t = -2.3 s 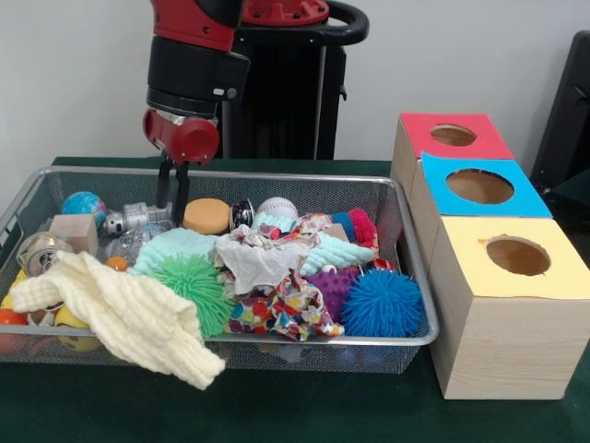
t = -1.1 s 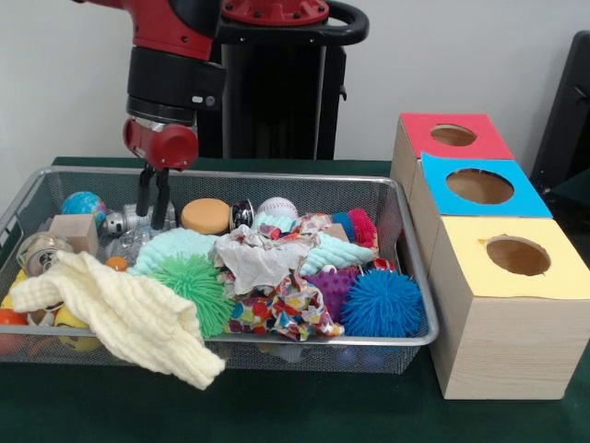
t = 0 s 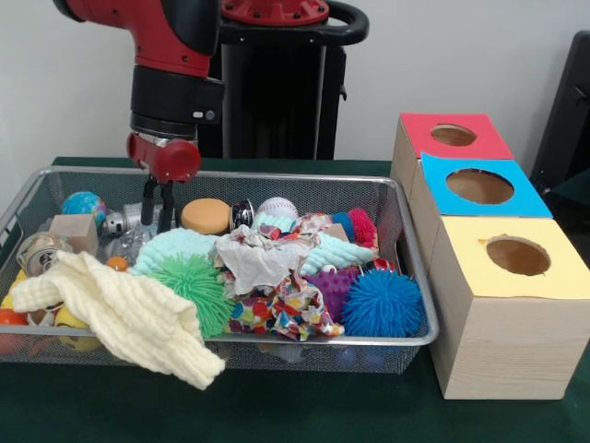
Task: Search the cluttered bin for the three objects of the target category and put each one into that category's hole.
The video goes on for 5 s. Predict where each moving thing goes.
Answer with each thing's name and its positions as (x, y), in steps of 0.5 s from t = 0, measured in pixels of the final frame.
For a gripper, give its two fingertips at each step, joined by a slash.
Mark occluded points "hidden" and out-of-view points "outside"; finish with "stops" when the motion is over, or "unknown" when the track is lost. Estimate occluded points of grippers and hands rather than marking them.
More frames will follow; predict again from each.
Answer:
gripper: (159, 232)/(144, 221) (162, 237)/(147, 227) (162, 240)/(148, 230) (159, 239)/(145, 229) (147, 235)/(133, 225) (143, 233)/(128, 223) (147, 236)/(133, 227) (153, 241)/(139, 232) (156, 245)/(142, 236) (150, 248)/(137, 239) (150, 247)/(136, 239)

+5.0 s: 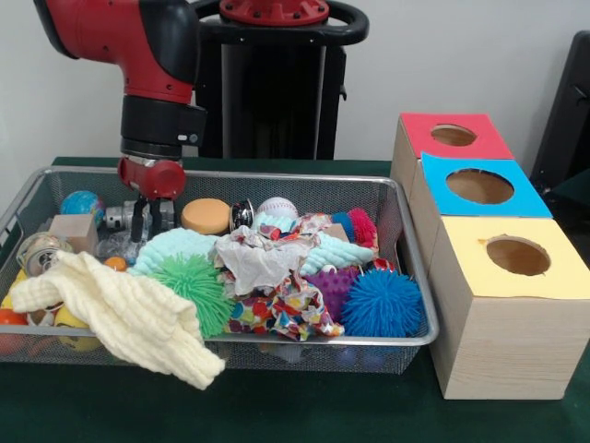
gripper: (150, 247)/(136, 239) (148, 246)/(135, 238) (146, 244)/(131, 236) (141, 241)/(127, 234) (111, 228)/(99, 221) (116, 224)/(103, 216) (160, 236)/(143, 228) (171, 241)/(154, 233) (170, 241)/(153, 233) (160, 240)/(145, 232) (118, 228)/(106, 220)

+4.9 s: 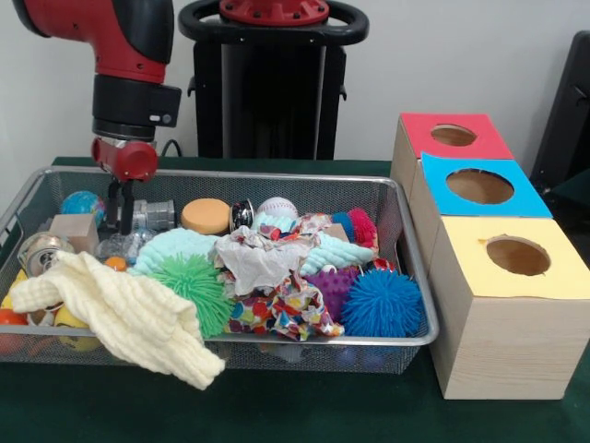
crushed clear plastic bottle: (129, 246) (129, 246) (129, 246) (128, 246) (128, 246) (128, 245) (129, 245) (134, 249) (138, 253) stops
crushed silver can: (141, 215) (141, 215) (141, 215) (141, 215) (142, 213) (141, 212) (144, 212) (153, 215) stops
gripper: (124, 230)/(111, 222) (110, 225)/(99, 216) (123, 229)/(111, 220) (129, 231)/(117, 223) (126, 230)/(114, 221) (124, 230)/(112, 222) (128, 234)/(116, 226) (148, 239)/(134, 232) (150, 240)/(142, 237) (149, 240)/(149, 240) (145, 239)/(145, 239)

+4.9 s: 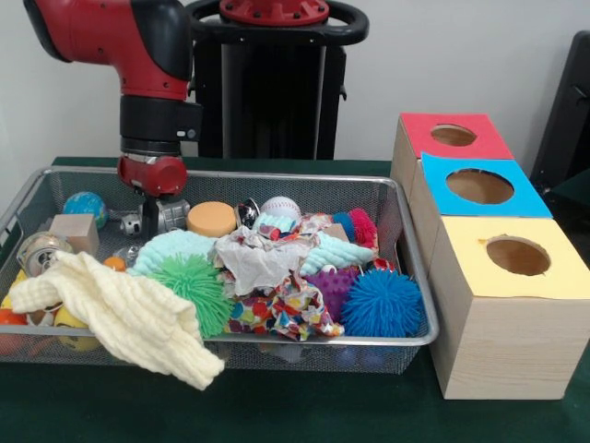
gripper: (148, 240)/(148, 240) (124, 228)/(124, 228) (106, 209)/(105, 209) (121, 211)/(105, 205) (135, 218)/(119, 213) (164, 231)/(148, 225) (175, 241)/(160, 235) (179, 246)/(164, 240) (178, 256)/(162, 250) (178, 256)/(162, 250) (174, 261)/(171, 260)

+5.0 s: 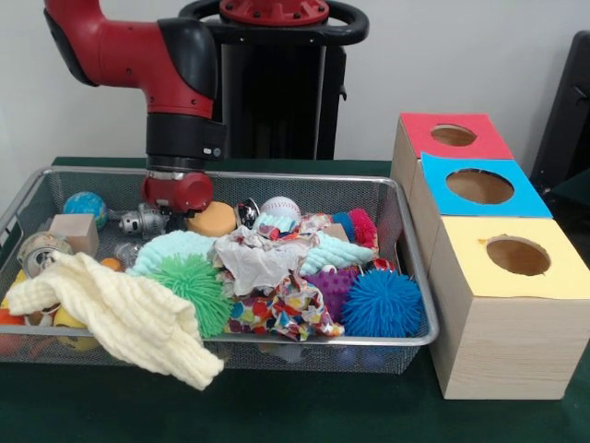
crushed clear plastic bottle: (142, 255) (134, 254) (121, 254) (110, 252) (103, 249) (103, 243) (118, 231) (126, 219) (126, 213) (125, 209) (131, 205)
gripper: (174, 261)/(171, 260) (161, 254)/(158, 253) (146, 244)/(143, 244) (134, 237)/(131, 236) (125, 230)/(122, 230) (122, 220)/(119, 220) (136, 206)/(133, 205) (142, 193)/(139, 193) (144, 187)/(140, 186) (141, 181)/(138, 180) (143, 176)/(140, 175)

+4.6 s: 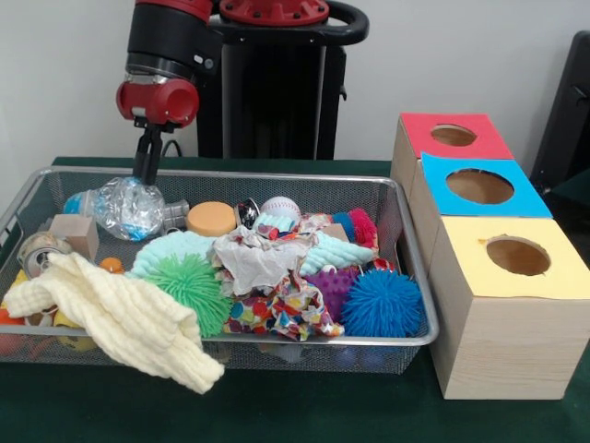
crushed clear plastic bottle: (125, 209) (132, 205) (143, 200) (167, 191) (197, 184) (224, 178) (253, 174) (302, 163) (341, 186) (363, 234) (365, 236)
gripper: (141, 180)/(138, 179) (145, 174)/(142, 173) (157, 169)/(154, 168) (178, 161)/(175, 160) (210, 153)/(207, 152) (235, 148)/(232, 147) (261, 142)/(258, 141) (306, 131)/(303, 129) (338, 113)/(338, 113) (356, 100)/(356, 100) (358, 96)/(358, 96)

